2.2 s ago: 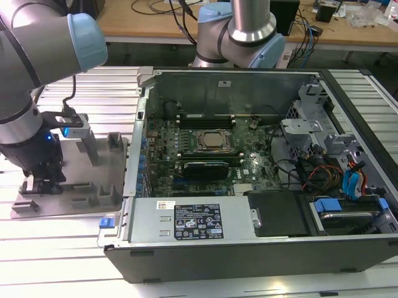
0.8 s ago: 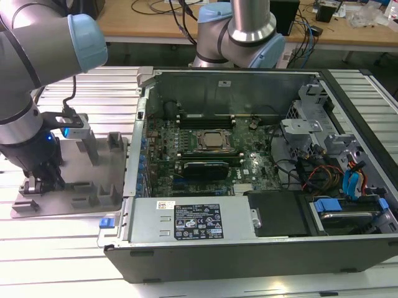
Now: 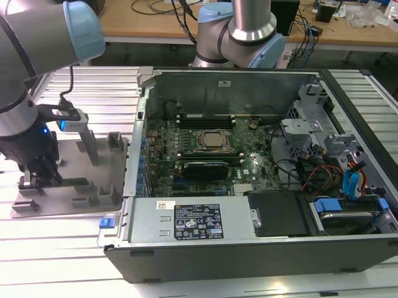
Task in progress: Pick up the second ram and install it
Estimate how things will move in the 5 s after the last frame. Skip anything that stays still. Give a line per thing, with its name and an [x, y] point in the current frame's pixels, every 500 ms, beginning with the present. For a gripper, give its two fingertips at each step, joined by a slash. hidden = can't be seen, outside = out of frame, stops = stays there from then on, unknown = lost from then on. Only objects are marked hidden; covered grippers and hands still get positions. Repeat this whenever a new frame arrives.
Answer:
green RAM stick: [53, 183] [50, 178] [47, 174] [44, 169] [41, 165] [38, 161] [35, 158] [33, 155] [30, 151] [21, 139] [8, 121]
gripper: [54, 183]/[54, 184] [51, 178]/[51, 179] [48, 172]/[47, 172] [45, 167]/[45, 168] [43, 163]/[43, 164] [40, 159]/[40, 159] [39, 156]/[39, 156] [37, 152]/[37, 153] [35, 149]/[35, 149] [28, 136]/[28, 136] [16, 113]/[16, 114]

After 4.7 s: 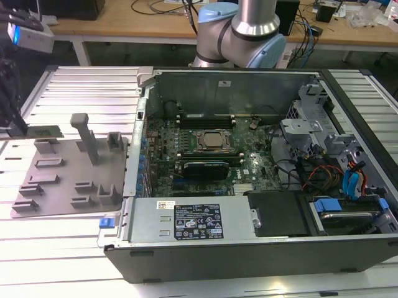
green RAM stick: [17, 133] [5, 117] [7, 112] [14, 112] [35, 112] [58, 112] [85, 112] [112, 112] [139, 112] [162, 112] [180, 111]
gripper: [24, 128]/[24, 128] [14, 109]/[13, 109] [14, 109]/[13, 109] [26, 109]/[26, 109] [46, 109]/[46, 110] [71, 110]/[71, 110] [91, 110]/[91, 110] [123, 110]/[123, 110] [145, 110]/[145, 110] [169, 110]/[169, 110] [188, 109]/[188, 110]

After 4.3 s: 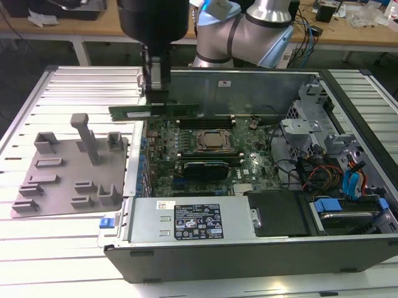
green RAM stick: [155, 112] [173, 111] [190, 111] [208, 111] [225, 109] [241, 106] [253, 102] [261, 97] [257, 97] [252, 97] [247, 97]
gripper: [158, 110]/[158, 110] [180, 110]/[180, 110] [198, 109]/[198, 110] [214, 109]/[214, 109] [229, 108]/[229, 108] [244, 104]/[244, 105] [256, 101]/[256, 101] [263, 96]/[263, 97] [263, 96]/[263, 96] [260, 92]/[260, 93] [257, 93]/[258, 94]

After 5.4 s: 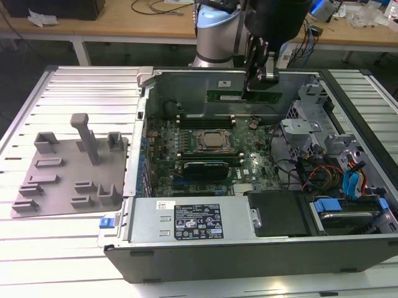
green RAM stick: [244, 97] [242, 100] [241, 103] [239, 106] [238, 109] [236, 110] [236, 111] [235, 112] [234, 112] [233, 114] [231, 118]
gripper: [247, 96]/[247, 96] [242, 101]/[242, 101] [240, 108]/[240, 109] [239, 111]/[239, 111] [239, 111]/[239, 111] [239, 111]/[239, 111] [239, 111]/[239, 111] [238, 111]/[238, 111] [235, 111]/[236, 111] [234, 115]/[234, 116] [234, 118]/[234, 119]

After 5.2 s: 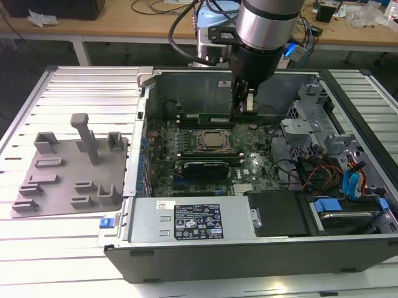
green RAM stick: [231, 119] [229, 122] [227, 124] [226, 126] [224, 129] [223, 131] [223, 133] [222, 134] [221, 137] [219, 140] [217, 144]
gripper: [233, 120]/[233, 120] [233, 122]/[233, 123] [231, 123]/[232, 123] [228, 126]/[228, 126] [225, 130]/[225, 130] [225, 132]/[225, 133] [224, 134]/[224, 134] [224, 136]/[224, 136] [223, 138]/[223, 138] [221, 142]/[221, 142] [216, 147]/[216, 147]

